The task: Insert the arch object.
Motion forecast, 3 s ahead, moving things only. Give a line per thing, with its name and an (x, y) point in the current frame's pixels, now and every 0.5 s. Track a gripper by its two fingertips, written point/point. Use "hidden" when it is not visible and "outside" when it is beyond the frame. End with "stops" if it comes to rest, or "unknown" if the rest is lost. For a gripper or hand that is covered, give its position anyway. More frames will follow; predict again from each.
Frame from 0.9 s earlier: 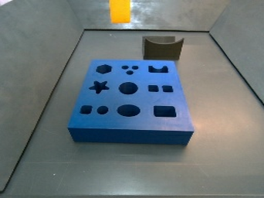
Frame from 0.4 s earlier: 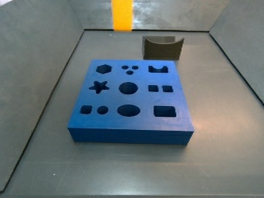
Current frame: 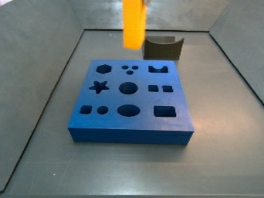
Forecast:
orange arch block: (134, 22) (146, 33) (148, 39) (149, 43) (151, 45) (155, 47) (162, 51)
gripper: (149, 2)/(128, 0) (159, 25)/(142, 21) (158, 33)/(145, 27) (153, 39)/(146, 31) (152, 41)/(150, 34) (156, 45)/(156, 38) (163, 48)/(162, 41)

